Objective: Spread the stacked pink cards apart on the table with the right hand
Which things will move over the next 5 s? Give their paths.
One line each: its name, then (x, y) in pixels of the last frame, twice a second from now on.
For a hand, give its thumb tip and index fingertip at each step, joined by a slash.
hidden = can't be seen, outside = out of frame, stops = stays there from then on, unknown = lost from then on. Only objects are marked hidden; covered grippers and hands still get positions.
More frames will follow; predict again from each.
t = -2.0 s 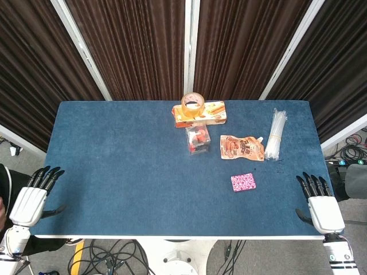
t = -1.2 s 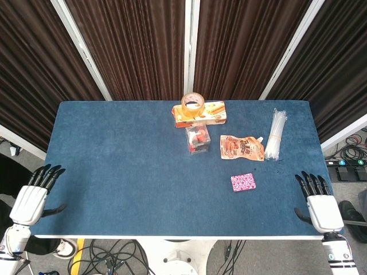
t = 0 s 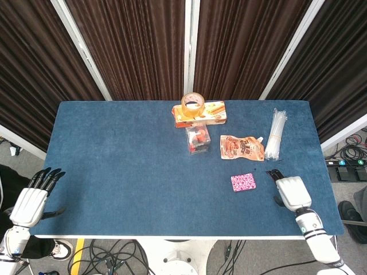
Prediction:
pink patterned cards: (243, 182) (243, 182) (243, 182) (243, 182) (243, 182) (243, 182) (238, 178) (207, 176) (204, 180) stops
left robot hand: (65, 210)/(65, 172) (63, 207)/(62, 171) (61, 208)/(59, 171) (61, 208)/(58, 172) (60, 209)/(57, 172) stops
right robot hand: (274, 197)/(266, 172) (252, 190)/(242, 169) (245, 192)/(236, 171) (244, 190)/(235, 171) (243, 190)/(236, 172) (243, 189)/(236, 172) (239, 185)/(231, 168) (209, 184)/(199, 168) (206, 188)/(194, 172) (208, 187)/(194, 167) (245, 188)/(232, 167)

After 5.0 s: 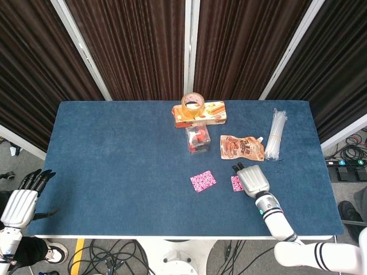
pink patterned cards: (243, 182) (243, 182) (243, 182) (243, 182) (243, 183) (242, 183) (237, 182) (222, 191) (212, 202) stops
right robot hand: (245, 188)/(232, 167) (250, 194)/(241, 171) (246, 192)/(237, 171) (244, 191)/(236, 172) (243, 190)/(236, 173) (242, 191)/(235, 173) (238, 190)/(230, 173) (224, 199)/(214, 182) (214, 210)/(202, 193) (216, 212)/(203, 194) (221, 207)/(207, 187)

